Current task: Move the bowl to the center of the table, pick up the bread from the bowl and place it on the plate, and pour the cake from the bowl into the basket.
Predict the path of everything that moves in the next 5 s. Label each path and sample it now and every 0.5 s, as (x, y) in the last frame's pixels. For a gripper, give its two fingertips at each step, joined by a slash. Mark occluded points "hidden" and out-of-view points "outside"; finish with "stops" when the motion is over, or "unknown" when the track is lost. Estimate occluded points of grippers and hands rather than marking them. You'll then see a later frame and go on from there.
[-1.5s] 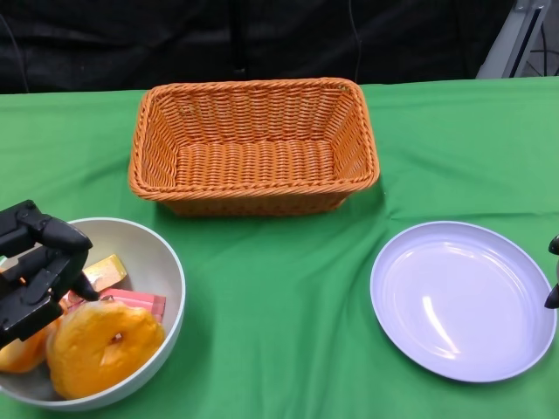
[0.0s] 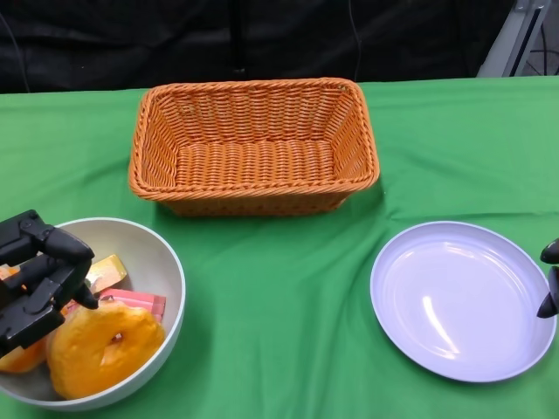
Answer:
gray bowl: (84, 314) (84, 314) (84, 314) (84, 314) (84, 314) (84, 314) (84, 314) (84, 314) (84, 314) (84, 314) (96, 314)
ring-shaped bread: (104, 349) (104, 349) (104, 349) (104, 349) (104, 349) (104, 349) (104, 349) (104, 349) (104, 349) (104, 349) (123, 347)
croissant: (16, 320) (16, 320) (16, 320) (16, 320) (16, 320) (16, 320) (16, 320) (16, 320) (16, 320) (16, 320) (29, 322)
yellow cake slice: (91, 280) (91, 280) (91, 280) (91, 280) (91, 280) (91, 280) (91, 280) (91, 280) (91, 280) (91, 280) (102, 280)
salmon-pink cake slice: (133, 307) (133, 307) (133, 307) (133, 307) (133, 307) (133, 307) (133, 307) (133, 307) (133, 307) (133, 307) (145, 306)
left gripper: (88, 261)/(93, 254) (59, 244)/(64, 217) (31, 226)/(36, 181) outside outside outside outside outside outside outside outside
right gripper: (553, 269)/(541, 258) (536, 271)/(525, 260) (520, 272)/(508, 263) (515, 275)/(503, 264) (510, 277)/(498, 266) (507, 279)/(493, 269) (505, 280)/(491, 271) (504, 281)/(490, 272) (503, 282)/(489, 273) (502, 282)/(488, 273) (499, 283)/(485, 275)

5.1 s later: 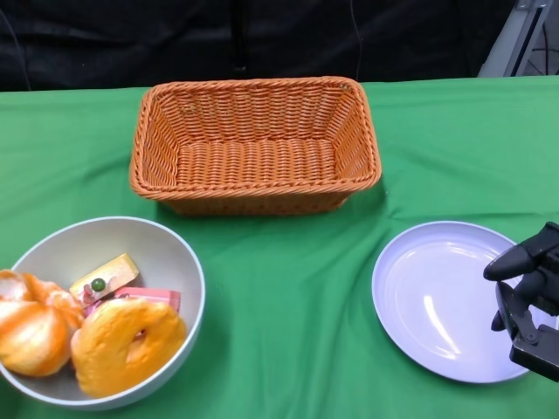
gray bowl: (100, 313) (124, 313) (148, 312) (173, 314) (200, 318) (219, 318) (236, 318) (253, 318) stops
ring-shaped bread: (128, 347) (154, 345) (180, 343) (204, 349) (229, 356) (248, 357) (264, 355) (281, 354) stops
croissant: (32, 323) (57, 325) (81, 327) (106, 329) (132, 329) (151, 330) (168, 330) (184, 331) stops
yellow cake slice: (105, 280) (124, 280) (144, 279) (166, 281) (191, 284) (207, 285) (221, 285) (236, 285) stops
salmon-pink cake slice: (148, 306) (167, 304) (187, 302) (209, 306) (233, 311) (249, 311) (264, 310) (278, 309) stops
chocolate cake slice: hidden hidden (166, 327) (187, 330) (212, 333) (230, 333) (245, 332) (261, 331) stops
magenta cake slice: (94, 335) (116, 336) (138, 336) (162, 339) (186, 342) (203, 343) (219, 343) (235, 342) stops
left gripper: outside outside (56, 255)/(68, 278) (79, 256)/(92, 278) (103, 255)/(119, 279) (116, 253)/(133, 278) (125, 251)/(145, 277) (134, 249)/(157, 275) (82, 231)/(107, 256) (57, 239)/(78, 240) (52, 255)/(68, 236)
right gripper: (499, 283)/(484, 275) (496, 284)/(480, 276) (493, 285)/(477, 277) (492, 286)/(476, 277) (490, 288)/(475, 279) (489, 289)/(473, 280) (488, 289)/(472, 280) (487, 290)/(470, 281) (485, 291)/(468, 282) (485, 299)/(467, 285) (468, 315)/(444, 282)

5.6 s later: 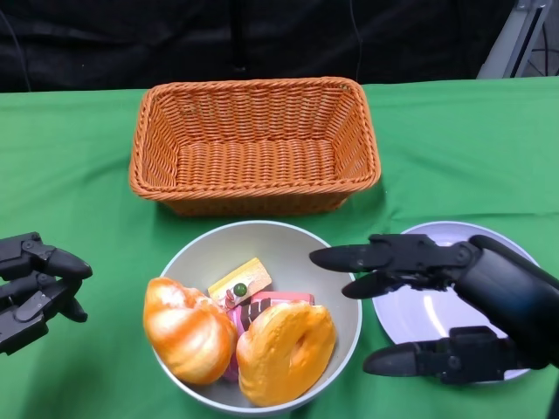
gray bowl: (256, 318) (256, 318) (256, 318) (256, 318) (256, 318) (256, 318) (256, 318) (256, 318) (256, 318) (254, 315) (247, 301)
ring-shaped bread: (285, 354) (284, 352) (282, 349) (279, 348) (279, 347) (279, 347) (279, 347) (279, 348) (278, 349) (275, 344) (276, 329)
croissant: (188, 331) (188, 331) (188, 331) (188, 331) (187, 331) (186, 332) (186, 332) (186, 332) (186, 332) (183, 330) (181, 321)
yellow cake slice: (238, 285) (238, 285) (238, 285) (238, 285) (238, 285) (238, 285) (238, 285) (238, 285) (238, 285) (235, 283) (224, 273)
magenta cake slice: (238, 342) (238, 342) (238, 342) (238, 342) (238, 342) (238, 342) (238, 342) (238, 342) (238, 342) (238, 340) (235, 327)
left gripper: (79, 279)/(92, 272) (88, 282)/(101, 274) (93, 285)/(107, 277) (95, 287)/(109, 279) (95, 287)/(109, 279) (94, 287)/(108, 279) (93, 287)/(107, 280) (93, 289)/(107, 281) (92, 290)/(107, 282) stops
right gripper: (363, 366)/(309, 257) (329, 364)/(277, 271) (312, 361)/(265, 291) (301, 352)/(253, 282) (300, 351)/(250, 275) (296, 356)/(245, 273) (288, 363)/(237, 279) (283, 371)/(232, 290) (284, 364)/(231, 293) (282, 349)/(223, 290) (274, 337)/(226, 293)

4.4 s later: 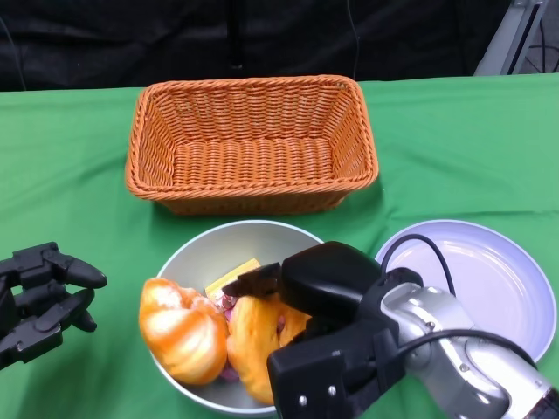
gray bowl: (256, 318) (248, 304) (244, 295) (244, 296) stops
ring-shaped bread: (275, 347) (276, 332) (273, 319) (277, 313) (330, 294) (379, 270) (405, 287) (431, 304) (434, 298) (430, 287) (429, 282)
croissant: (183, 332) (182, 323) (181, 318) (183, 320) (188, 328) stops
yellow cake slice: (237, 285) (226, 275) (220, 269) (220, 270) stops
magenta cake slice: (238, 342) (236, 330) (234, 322) (235, 324) (236, 330) stops
right gripper: (284, 352)/(223, 290) (276, 339)/(225, 293) (270, 325)/(226, 289) (277, 312)/(235, 277) (334, 290)/(297, 251) (384, 264)/(360, 222) (408, 279)/(391, 240) (433, 294)/(423, 257) (436, 302)/(434, 245) (435, 309)/(438, 225) (397, 303)/(406, 198)

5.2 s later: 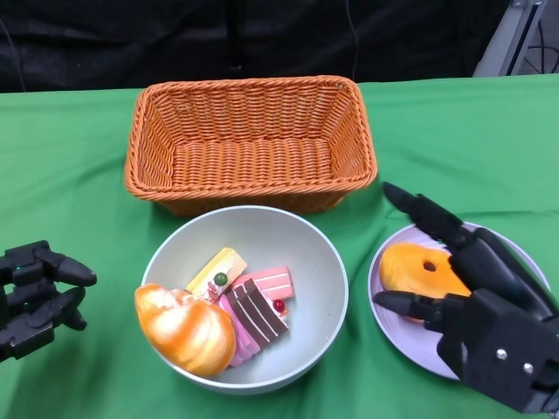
gray bowl: (246, 299) (246, 299) (246, 299) (246, 299) (246, 299) (244, 301) (241, 304) (240, 306) (240, 306) (238, 302) (230, 296)
croissant: (188, 328) (188, 328) (188, 328) (188, 328) (188, 328) (184, 327) (177, 325) (176, 323) (176, 323) (173, 318) (164, 306)
chocolate cake slice: (259, 312) (259, 312) (259, 312) (259, 312) (259, 312) (258, 315) (254, 319) (252, 320) (251, 320) (249, 317) (243, 312)
magenta cake slice: (236, 330) (236, 330) (236, 330) (236, 330) (236, 330) (233, 331) (226, 333) (224, 333) (223, 332) (219, 328) (212, 322)
left gripper: (83, 288)/(96, 279) (83, 288)/(96, 280) (90, 278)/(103, 270) (96, 270)/(108, 261) (102, 267)/(113, 258) (106, 267)/(117, 258) (105, 270)/(117, 260) (105, 271)/(116, 262) (103, 273)/(114, 264) (102, 274)/(112, 266) (104, 273)/(117, 262)
right gripper: (373, 298)/(383, 186) (301, 325)/(279, 215) (276, 345)/(241, 246) (259, 361)/(214, 272) (254, 375)/(208, 289) (237, 388)/(191, 304) (226, 381)/(182, 298) (221, 374)/(179, 290) (212, 368)/(176, 280) (198, 363)/(167, 271) (192, 349)/(157, 271)

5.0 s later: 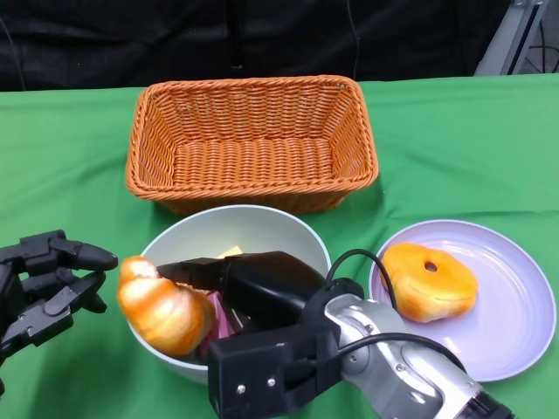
gray bowl: (230, 296) (228, 296) (232, 308) stops
croissant: (164, 306) (162, 302) (169, 312) (173, 305) (182, 279) (193, 250) (250, 238) (322, 230) (405, 225) (464, 238) (492, 247)
yellow cake slice: (221, 268) (221, 267) (229, 278) stops
chocolate cake slice: (243, 312) (241, 312) hidden hidden hidden (241, 326) stops
magenta cake slice: (212, 322) (211, 322) (209, 333) (207, 333) stops
left gripper: (104, 273)/(117, 262) (93, 271)/(102, 264) (92, 269)/(100, 261) (88, 268)/(96, 260) (86, 267)/(94, 258) (85, 266)/(93, 258) (85, 266)/(93, 258) (85, 264)/(93, 255) (81, 262)/(90, 254) (76, 260)/(84, 252) (74, 259)/(82, 251)
right gripper: (192, 349)/(157, 271) (190, 348)/(157, 267) (199, 341)/(164, 288) (204, 333)/(171, 281) (214, 309)/(183, 255) (227, 284)/(197, 227) (283, 278)/(257, 216) (356, 277)/(328, 209) (440, 273)/(410, 204) (501, 280)/(468, 217) (530, 284)/(495, 226)

